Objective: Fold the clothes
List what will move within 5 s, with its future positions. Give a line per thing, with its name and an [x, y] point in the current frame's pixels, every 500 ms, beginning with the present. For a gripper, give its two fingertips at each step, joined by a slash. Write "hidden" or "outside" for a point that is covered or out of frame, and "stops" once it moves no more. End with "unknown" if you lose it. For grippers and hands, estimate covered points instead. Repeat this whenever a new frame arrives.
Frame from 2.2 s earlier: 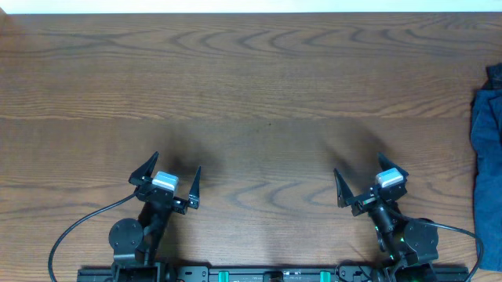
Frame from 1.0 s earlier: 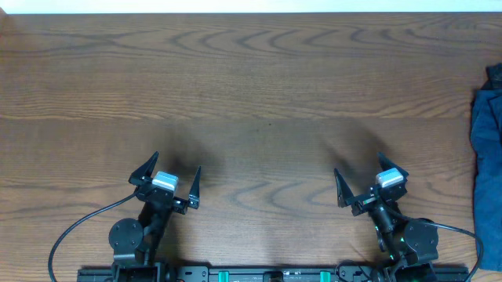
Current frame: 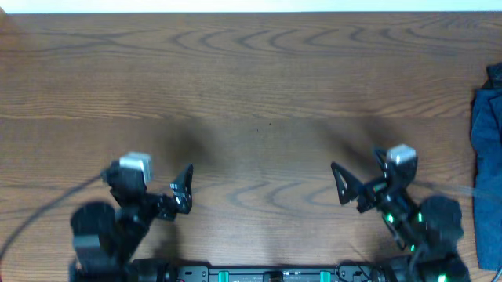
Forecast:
navy blue shorts: hidden hidden hidden hidden hidden hidden hidden hidden [362, 128] [353, 129] [344, 128]
robot's left gripper: [149, 159]/[191, 165] [153, 144]/[193, 141] [157, 148]/[196, 145] [157, 149]/[196, 145] [157, 149]/[196, 146] [157, 150]/[196, 146] [157, 150]/[196, 146] [157, 150]/[196, 146] [147, 135]/[190, 135] [141, 149]/[186, 148] [147, 145]/[189, 141]
robot's right gripper: [333, 162]/[369, 147] [331, 121]/[367, 117] [452, 57]/[487, 78] [490, 95]/outside outside outside outside outside [367, 61]/[367, 61] [307, 83]/[326, 80] [296, 113]/[298, 113]

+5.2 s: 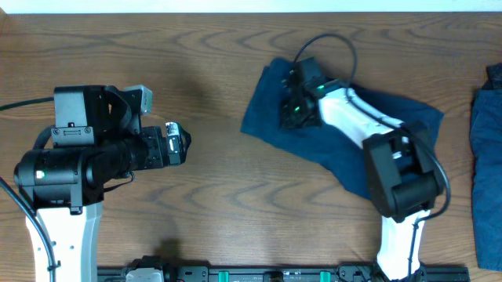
navy blue shorts: [342, 128] [324, 138] [306, 148] [303, 150] [290, 145] [273, 139] [272, 139] [271, 139] [282, 135] [293, 132] [294, 133]
robot's left gripper: [146, 143]/[189, 139] [149, 129]/[190, 127] [194, 100]/[221, 101] [212, 106]/[223, 107] [213, 106]/[213, 106] [196, 105]/[197, 106] [194, 106]/[197, 106] [180, 106]/[200, 109] [181, 89]/[204, 93] [197, 92]/[216, 95] [200, 83]/[219, 87]
robot's right gripper: [279, 124]/[279, 124] [251, 155]/[253, 155] [312, 97]/[332, 99] [338, 111]/[360, 114] [377, 105]/[399, 112] [363, 97]/[382, 101] [342, 93]/[350, 94] [348, 100]/[348, 100] [369, 78]/[369, 78] [375, 81]/[375, 81] [376, 85]/[376, 85]

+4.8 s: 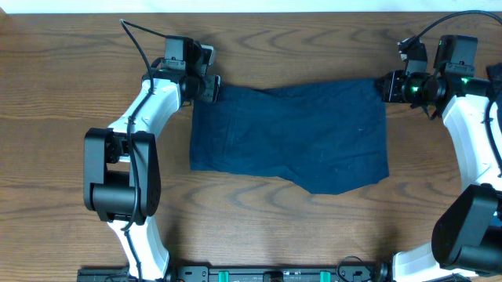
navy blue shorts: [294, 133] [294, 134] [293, 131] [292, 128] [286, 130] [282, 131] [281, 131] [281, 130] [312, 119] [325, 115] [325, 115]
robot's left gripper: [200, 84]/[219, 88] [206, 90]/[216, 92] [208, 90]/[208, 90] [201, 84]/[202, 84] [197, 88]/[198, 88] [197, 92]/[198, 92] [197, 92]/[198, 93] [193, 89]/[196, 90] [176, 83]/[182, 84] [205, 68]/[229, 74] [230, 85]/[248, 90]
robot's right gripper: [376, 83]/[376, 83] [376, 85]/[376, 85] [387, 89]/[387, 89] [389, 88]/[389, 88] [391, 90]/[392, 90] [364, 92]/[382, 96] [354, 94]/[355, 95] [364, 80]/[364, 80] [391, 67]/[391, 67] [388, 77]/[388, 77] [385, 81]/[385, 81]

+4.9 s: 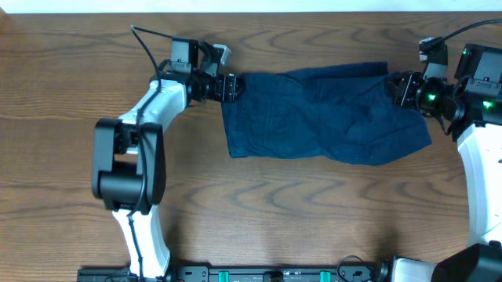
navy blue shorts: [325, 115] [325, 115] [325, 115] [319, 109] [310, 126] [300, 153] [298, 128] [284, 129] stops
robot's left gripper: [224, 84]/[244, 88] [236, 83]/[251, 87] [245, 84]/[254, 87] [235, 82]/[236, 82] [203, 79]/[204, 79] [139, 128]/[140, 129] [184, 31]/[186, 32] [161, 69]/[198, 72] [156, 129]/[194, 127] [173, 153]/[196, 152] [175, 173]/[176, 173]
robot's right gripper: [385, 80]/[385, 80] [386, 81]/[386, 81] [386, 81]/[386, 81] [402, 75]/[402, 75] [448, 73]/[448, 73] [492, 82]/[492, 82] [425, 22]/[425, 22] [397, 45]/[419, 57] [376, 123]/[393, 133] [365, 160]/[381, 167] [385, 151]/[385, 151]

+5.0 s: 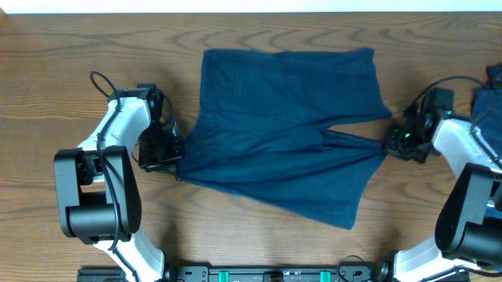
navy blue shorts: [282, 130] [275, 140] [263, 150] [259, 153] [258, 153] [263, 150] [263, 151] [265, 149] [267, 148] stops
robot's left gripper: [175, 174]/[176, 174] [166, 184]/[167, 184] [144, 190]/[146, 189] [151, 184]/[174, 173] [162, 167]/[179, 158] [176, 163]/[189, 160] [176, 163]/[189, 160] [176, 163]/[189, 160] [176, 162]/[189, 159] [176, 162]/[189, 159] [177, 154]/[190, 151]
robot's right gripper: [388, 149]/[388, 149] [408, 115]/[423, 121] [368, 66]/[380, 70] [350, 73]/[357, 77] [346, 84]/[349, 85] [355, 55]/[358, 57] [357, 66]/[366, 74] [353, 69]/[355, 70] [370, 45]/[372, 48] [383, 67]/[389, 74] [352, 113]/[356, 115]

